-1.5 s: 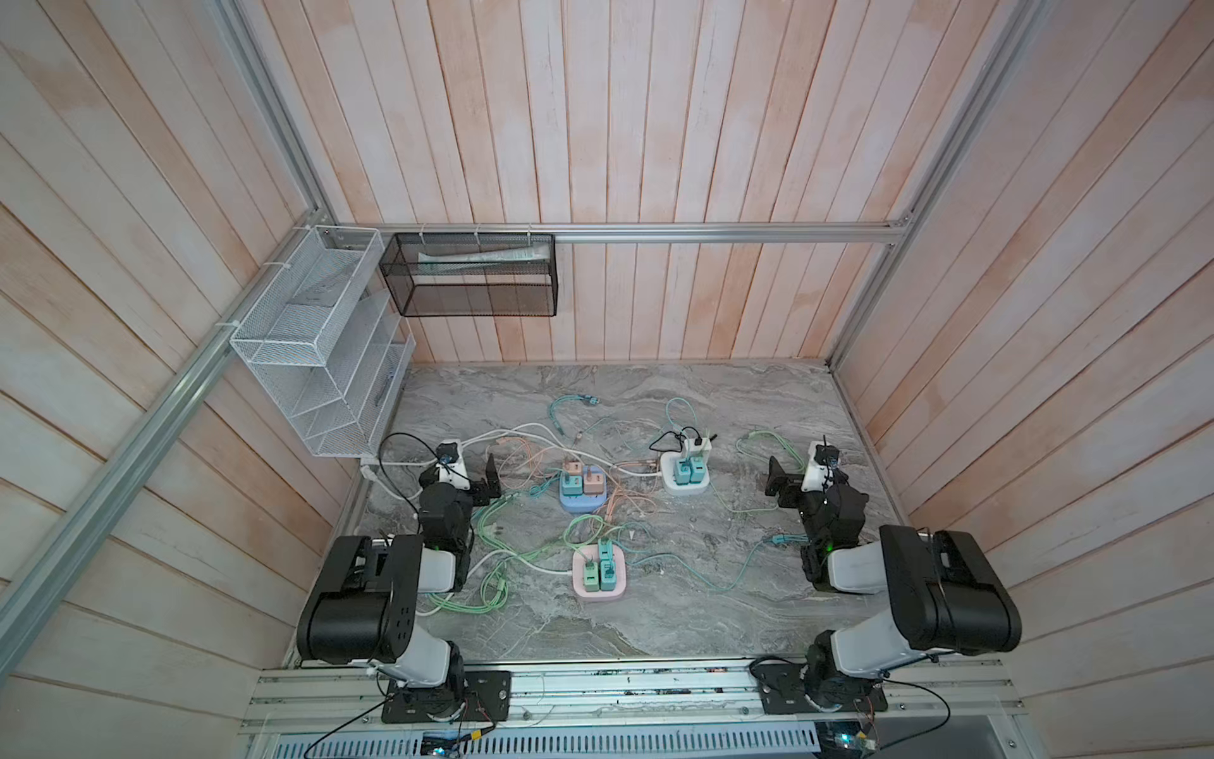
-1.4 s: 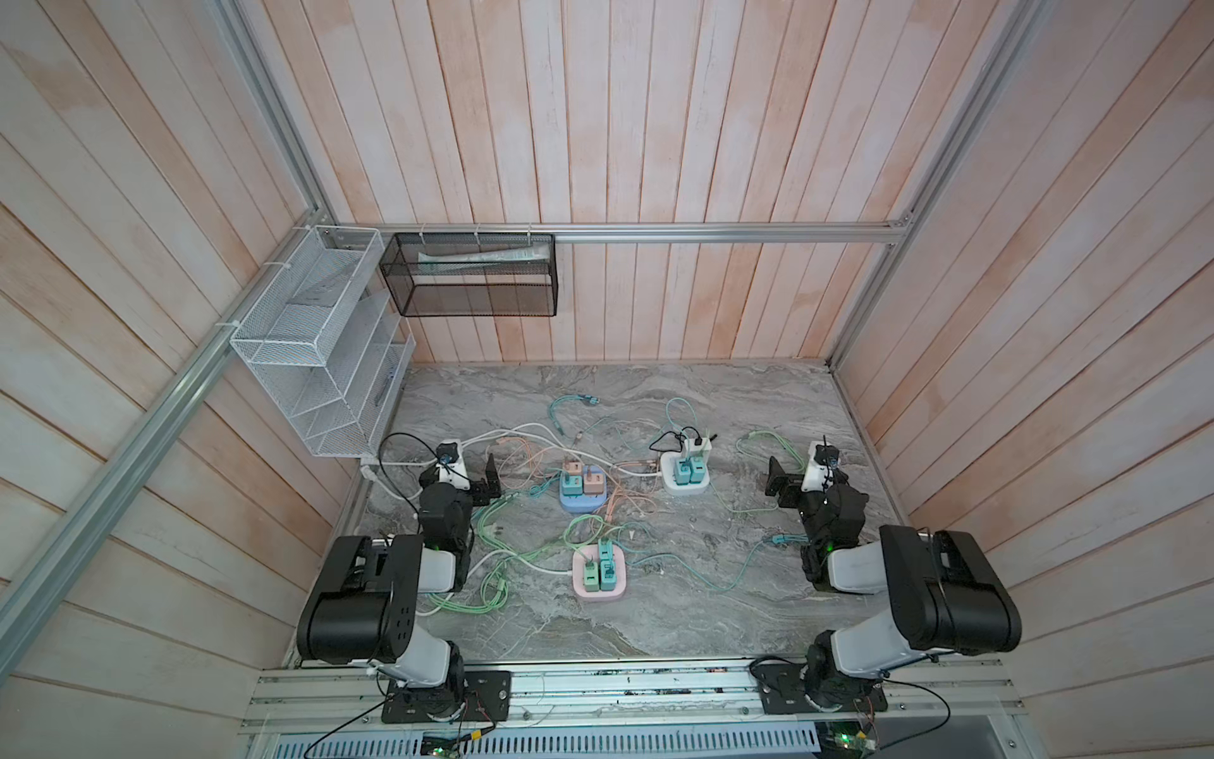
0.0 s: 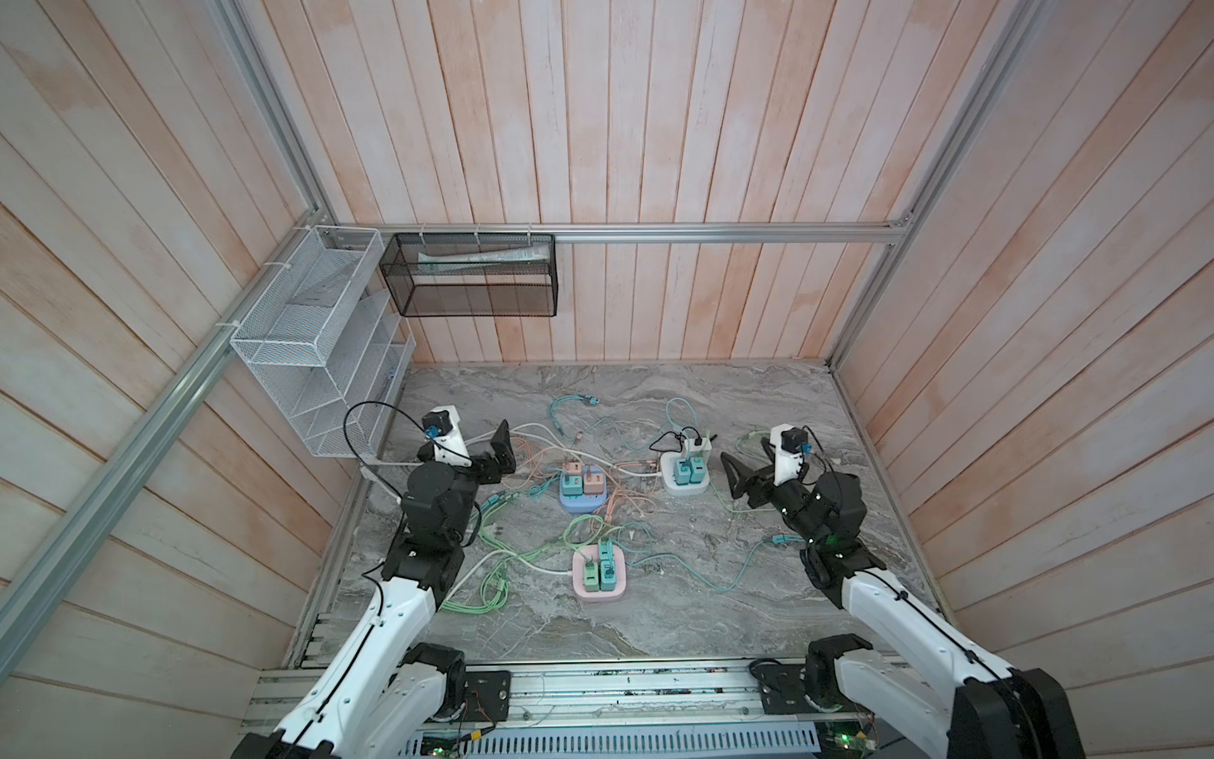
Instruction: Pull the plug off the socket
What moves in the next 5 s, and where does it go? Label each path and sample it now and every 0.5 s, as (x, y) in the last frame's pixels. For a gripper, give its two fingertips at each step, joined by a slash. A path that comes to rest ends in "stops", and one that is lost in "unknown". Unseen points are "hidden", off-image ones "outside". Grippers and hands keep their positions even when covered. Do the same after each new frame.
pink power strip: (599, 573) (599, 573) (599, 573) (600, 572) (601, 567) (615, 561) (625, 551) stops
green plug: (592, 573) (592, 573) (592, 573) (592, 572) (593, 567) (611, 560) (623, 551) (626, 550) (628, 550) (628, 550) hidden
teal plug: (607, 575) (607, 575) (607, 575) (607, 574) (608, 569) (627, 557) (639, 545) stops
left gripper: (461, 425)/(505, 419) (485, 484)/(537, 487) (510, 543)/(570, 555) (534, 587)/(596, 605) (561, 573)/(599, 586) (594, 563)/(620, 576) (608, 554)/(634, 568) (607, 550)/(631, 566) (611, 550)/(632, 565) stops
right gripper: (721, 452)/(764, 440) (683, 500)/(720, 482) (645, 549)/(675, 524) (615, 586)/(640, 556) (619, 575)/(643, 549) (631, 567)/(654, 543) (642, 557)/(666, 536) (644, 552)/(667, 534) (643, 550)/(666, 533) stops

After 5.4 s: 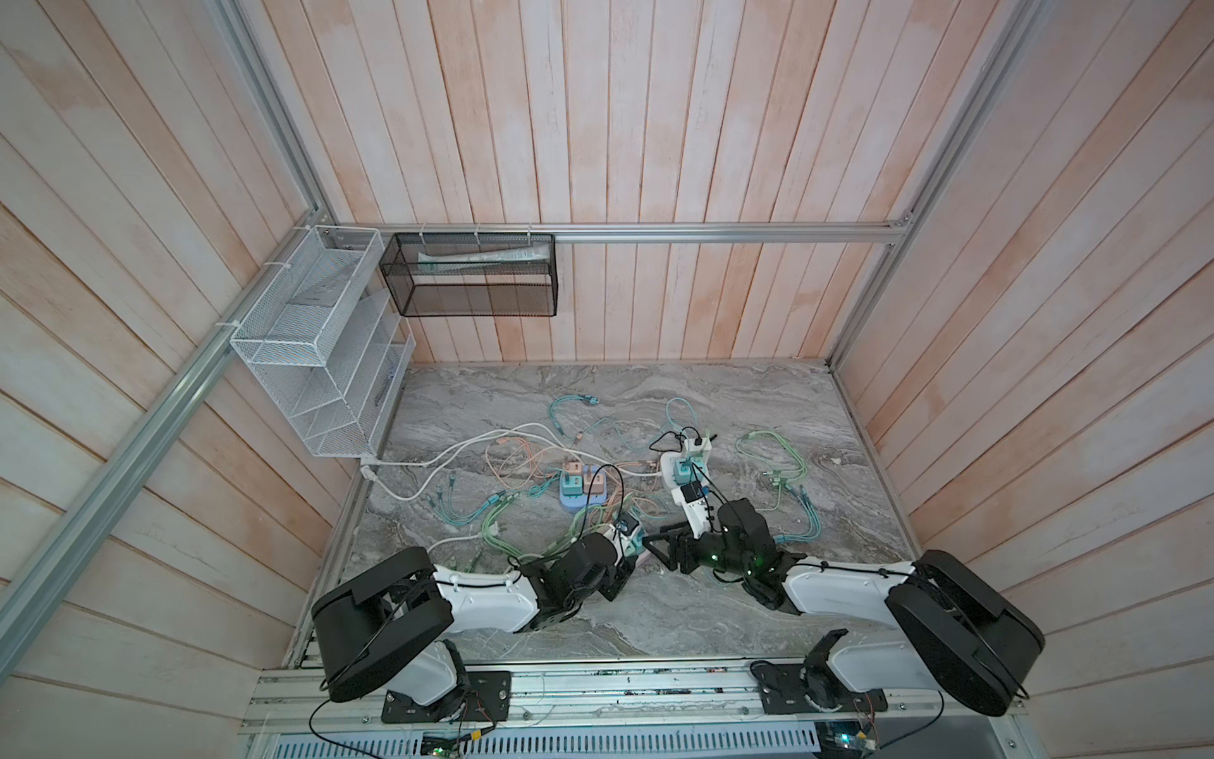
teal plug: (641, 543) (641, 543) (641, 543) (642, 540) (644, 538) (648, 539) (652, 541) (658, 543) stops
left gripper: (616, 546)/(637, 560) (616, 545)/(637, 558) (618, 543)/(638, 557) (620, 542)/(640, 555) (621, 540)/(642, 553) (624, 541)/(645, 554) (628, 544)/(649, 558) (635, 545)/(656, 560) (639, 545)/(660, 558) stops
right gripper: (641, 541)/(662, 528) (639, 539)/(659, 528) (637, 538)/(657, 526) (637, 536)/(655, 524) (640, 533)/(657, 520) (655, 540)/(672, 530) (656, 543)/(673, 533) (655, 544)/(670, 535) (657, 543)/(671, 534) stops

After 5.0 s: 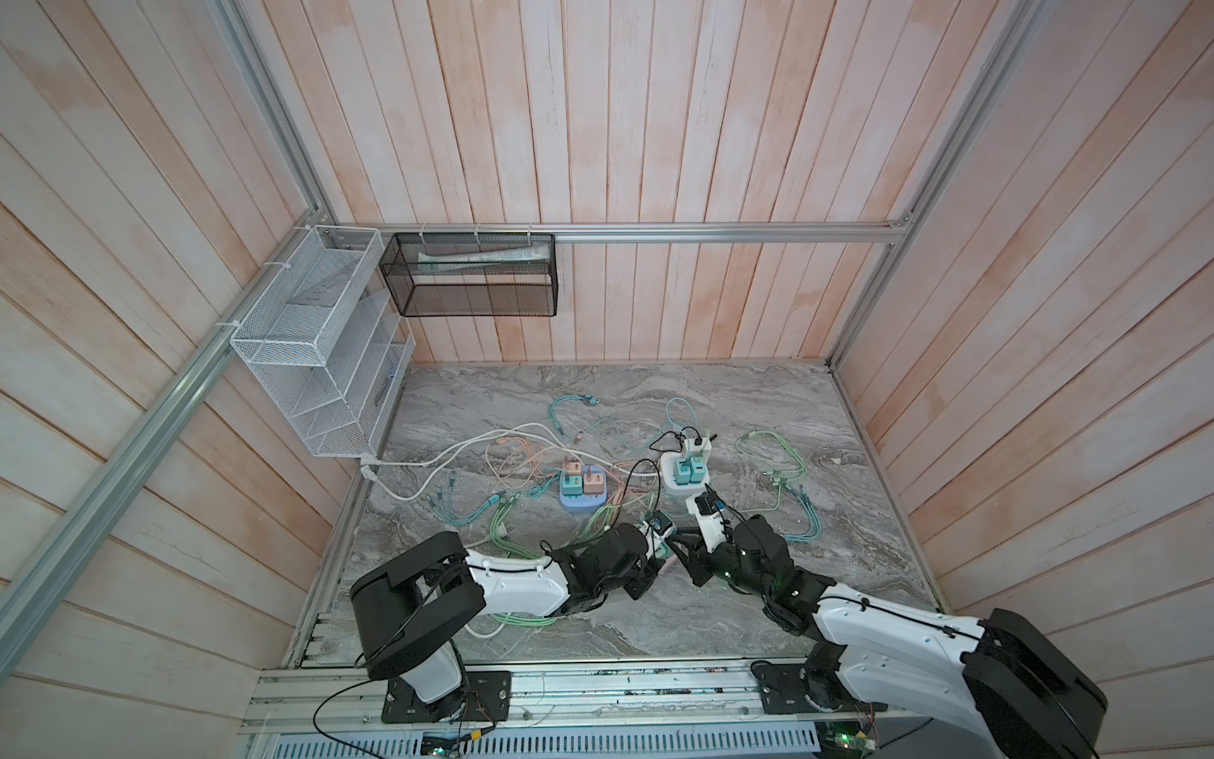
pink power strip: (651, 550) (649, 549) (647, 549) (643, 550) (635, 550) (629, 546) stops
green plug: hidden hidden hidden hidden (620, 543) (604, 546) (595, 551) hidden hidden hidden (576, 594)
teal plug: (666, 545) (663, 543) (661, 541) (655, 542) (648, 543) (644, 538) stops
left gripper: (645, 545)/(666, 558) (641, 542)/(661, 557) (637, 540)/(656, 556) (630, 539)/(649, 555) (613, 537)/(634, 553) (594, 542)/(618, 554) (585, 546)/(612, 557) (577, 555)/(612, 567) (567, 556)/(609, 566) (566, 542)/(606, 551) (585, 531)/(618, 545)
right gripper: (666, 541)/(677, 531) (661, 540)/(674, 531) (656, 539)/(671, 531) (651, 539)/(667, 533) (646, 539)/(664, 532) (643, 533)/(662, 527) (645, 527)/(664, 521) (645, 534)/(666, 525) stops

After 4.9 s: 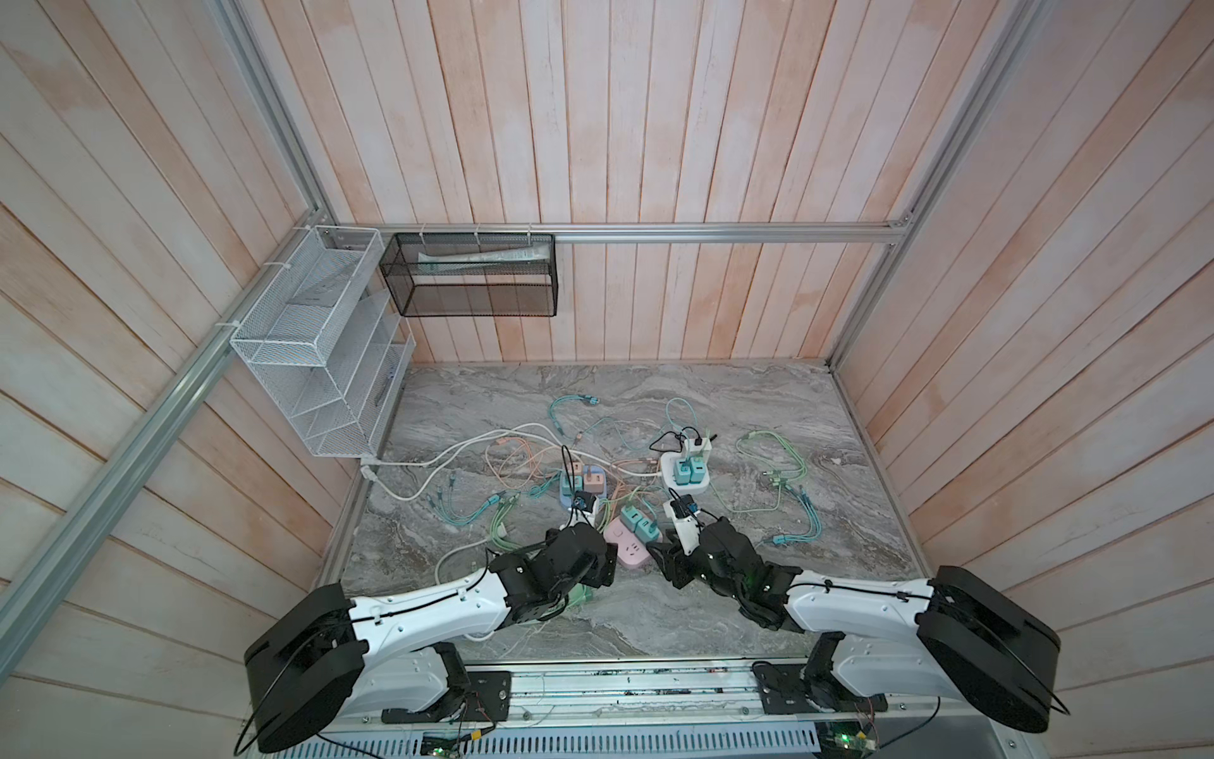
left gripper: (582, 531)/(616, 545) (605, 529)/(632, 546) (606, 527)/(629, 544) (607, 525)/(628, 542) (608, 523)/(630, 540) (610, 520)/(633, 537) (612, 519)/(636, 536) stops

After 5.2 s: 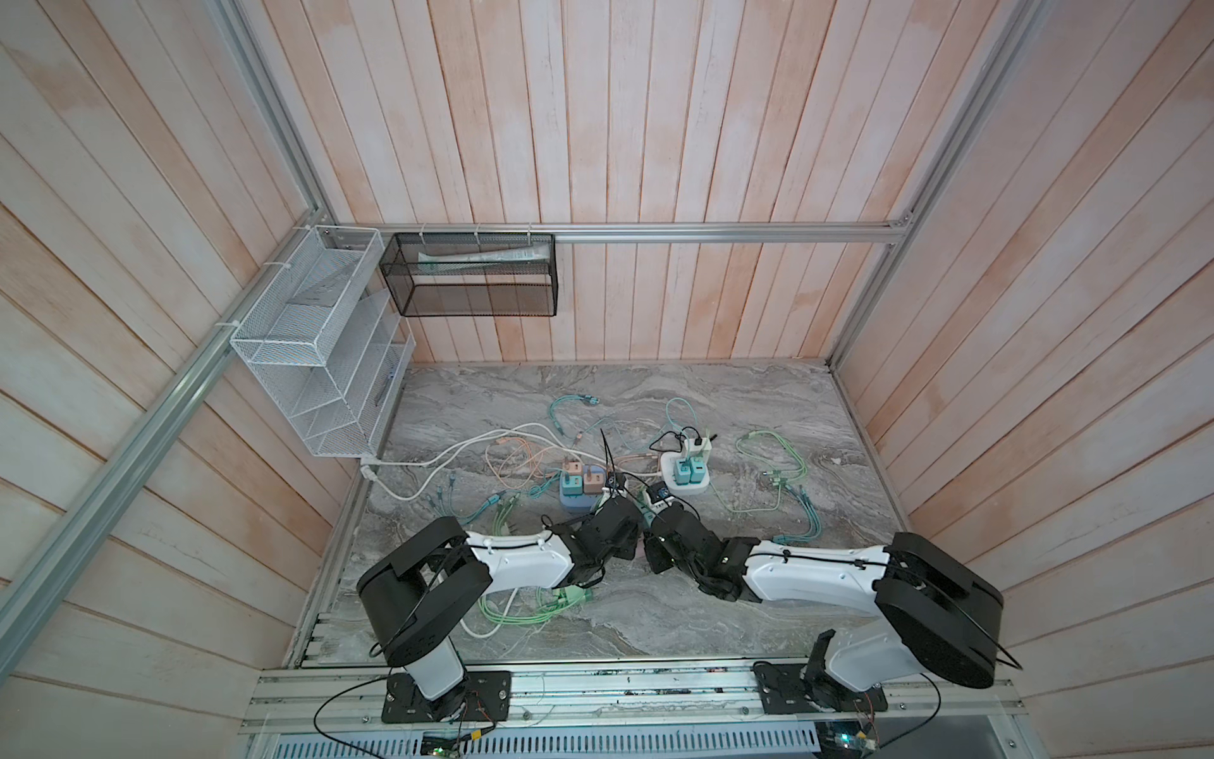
teal plug: (651, 518) hidden (656, 513) (675, 517) (701, 521) (710, 532) (713, 541) (713, 544) hidden hidden hidden
left gripper: (616, 512)/(641, 528) (616, 512)/(641, 528) (616, 512)/(641, 528) (616, 513)/(640, 528) (615, 516)/(636, 532) (619, 519)/(639, 536) (620, 520)/(639, 537) (620, 521)/(639, 539) (619, 525)/(638, 543) (612, 530)/(634, 549) (607, 533)/(631, 552)
right gripper: (643, 531)/(660, 514) (638, 530)/(656, 513) (646, 526)/(665, 509) (665, 528)/(685, 514) (689, 529)/(713, 520) (697, 537)/(722, 529) (712, 540)/(733, 531) (709, 533)/(733, 528) (673, 536)/(699, 526) (641, 532)/(666, 518) (633, 526)/(658, 514)

